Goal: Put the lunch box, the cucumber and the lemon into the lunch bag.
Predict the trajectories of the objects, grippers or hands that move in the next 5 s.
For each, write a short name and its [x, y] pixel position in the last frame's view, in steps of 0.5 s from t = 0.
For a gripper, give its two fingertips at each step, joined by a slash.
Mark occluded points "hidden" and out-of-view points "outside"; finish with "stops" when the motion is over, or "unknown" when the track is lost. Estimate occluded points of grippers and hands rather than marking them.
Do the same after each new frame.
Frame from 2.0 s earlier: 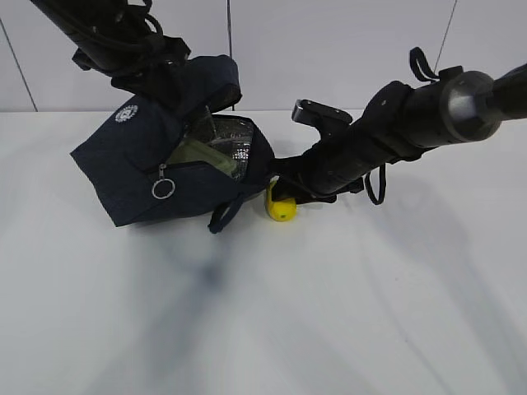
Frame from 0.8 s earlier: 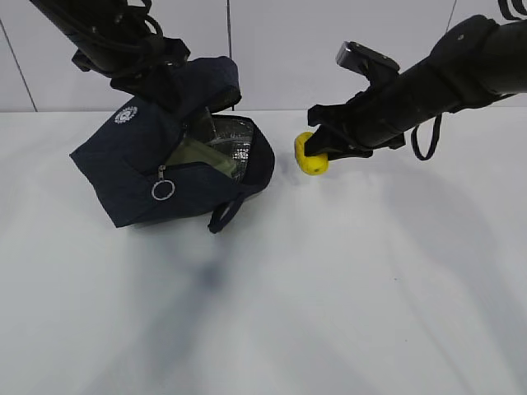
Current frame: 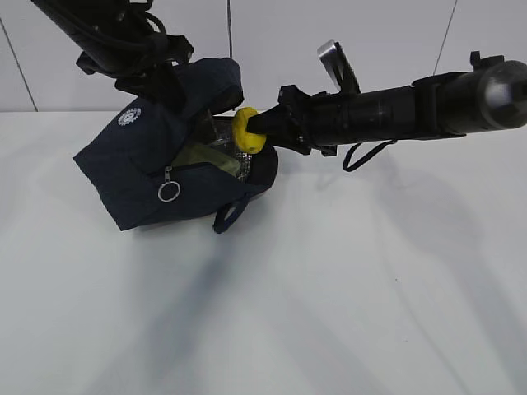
yellow lemon: [249, 130] [219, 137] [210, 139] [200, 141] [194, 142] [194, 142] hidden hidden hidden hidden hidden
navy lunch bag: [175, 151] [179, 153] [179, 153] [179, 154] [179, 154] [179, 155] [219, 147] [265, 141] [314, 151] [325, 158] [324, 159]
robot's left gripper: [217, 109]/[217, 109] [221, 111]/[221, 111] [222, 111]/[223, 111] [222, 111]/[223, 111] [223, 111]/[223, 111] [223, 110]/[223, 110] [233, 105]/[234, 105] [311, 85]/[311, 84] [364, 122]/[364, 122] [355, 136]/[357, 135] [339, 146]/[364, 133]
robot's right gripper: [247, 126]/[256, 134] [217, 116]/[232, 128] [224, 135]/[242, 147] [261, 152]/[280, 164] [267, 171]/[287, 183] [260, 187]/[267, 191] [268, 157]/[269, 157] [307, 103]/[308, 103] [347, 84]/[348, 84] [346, 86]/[348, 87] [332, 70]/[351, 77]

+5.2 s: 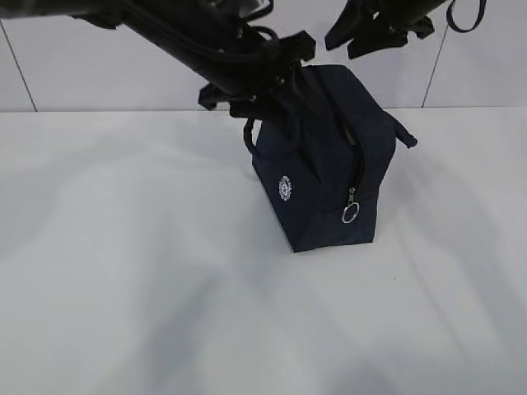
robot's left gripper: [327, 124]/[354, 112] [255, 0]/outside outside outside outside [127, 6]/[161, 12] [134, 52]/[165, 59] [134, 78]/[164, 87] [134, 77]/[165, 85] [135, 72]/[165, 81] [135, 71]/[166, 79]
robot's right gripper: [327, 45]/[346, 53] outside outside outside outside outside [452, 91]/[469, 94] [390, 184]/[408, 182] [378, 225]/[394, 208] [344, 228]/[366, 223] [334, 212]/[358, 218]

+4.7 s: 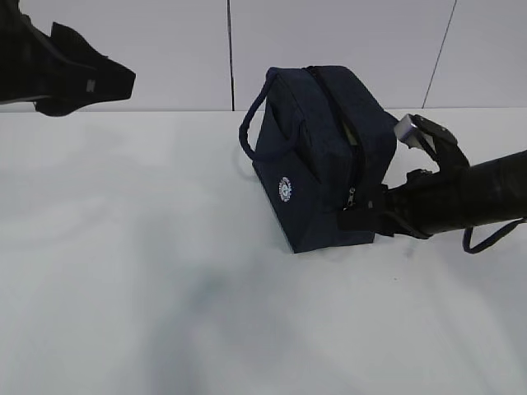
robot's right gripper: [337, 224]/[360, 225] [338, 208]/[359, 215] [344, 212]/[355, 215] [345, 216]/[353, 217] [342, 212]/[349, 209] [343, 205]/[350, 202] [335, 224]/[335, 224] [348, 234]/[351, 233] [332, 211]/[356, 210] [328, 215]/[352, 216] [333, 205]/[344, 206]

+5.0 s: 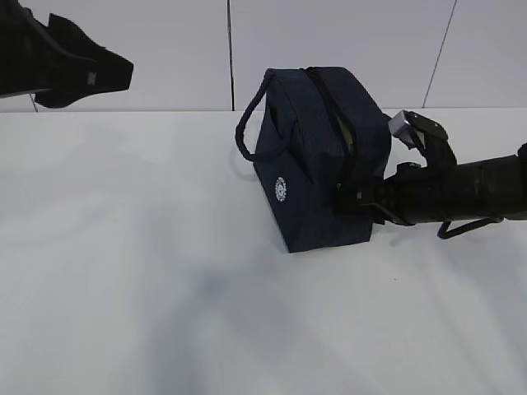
robot's left gripper: [138, 63]/[164, 70] [138, 63]/[164, 70] [138, 60]/[164, 67] [144, 69]/[170, 76] [144, 69]/[170, 76] [144, 69]/[170, 76] [145, 69]/[170, 76] [143, 68]/[168, 76] [145, 69]/[170, 77] [160, 80]/[184, 89] [160, 74]/[185, 83]
robot's right gripper: [333, 205]/[344, 206] [334, 210]/[344, 209] [337, 220]/[346, 218] [339, 196]/[349, 194] [342, 179]/[343, 179] [344, 228]/[350, 218] [329, 231]/[340, 214] [329, 217]/[336, 211] [381, 199]/[386, 191] [368, 233]/[369, 212] [334, 235]/[339, 211]

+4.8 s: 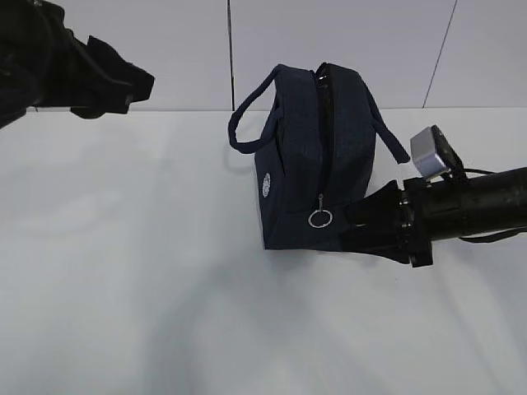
robot's right gripper: [341, 241]/[343, 216] [330, 239]/[336, 215] [314, 241]/[320, 217] [306, 238]/[312, 214] [305, 241]/[311, 218] [304, 238]/[311, 217] [303, 232]/[311, 213] [294, 231]/[301, 214] [300, 228]/[302, 224] [299, 225]/[300, 225] [299, 211]/[299, 211]

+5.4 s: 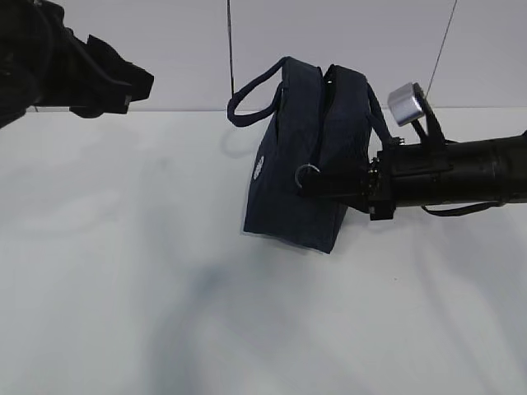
navy lunch bag: [309, 155] [310, 153] [310, 151] [310, 151] [311, 151] [311, 152] [309, 153] [308, 154] [307, 156] [309, 169] [306, 174]
robot's left gripper: [160, 73]/[184, 83] [165, 94]/[188, 104] [213, 151]/[235, 161] [270, 175]/[294, 187] [299, 179]/[326, 199] [307, 197]/[320, 206] [306, 208]/[307, 208] [307, 209]/[307, 209] [307, 214]/[307, 214] [301, 235]/[301, 235] [296, 249]/[296, 249]
robot's right gripper: [302, 185]/[302, 185] [308, 153]/[308, 153] [309, 146]/[309, 146] [309, 146]/[309, 146] [309, 146]/[309, 146] [309, 146]/[309, 145] [309, 145]/[309, 145] [311, 106]/[311, 106] [315, 74]/[316, 74] [326, 50]/[327, 50] [319, 45]/[320, 45]

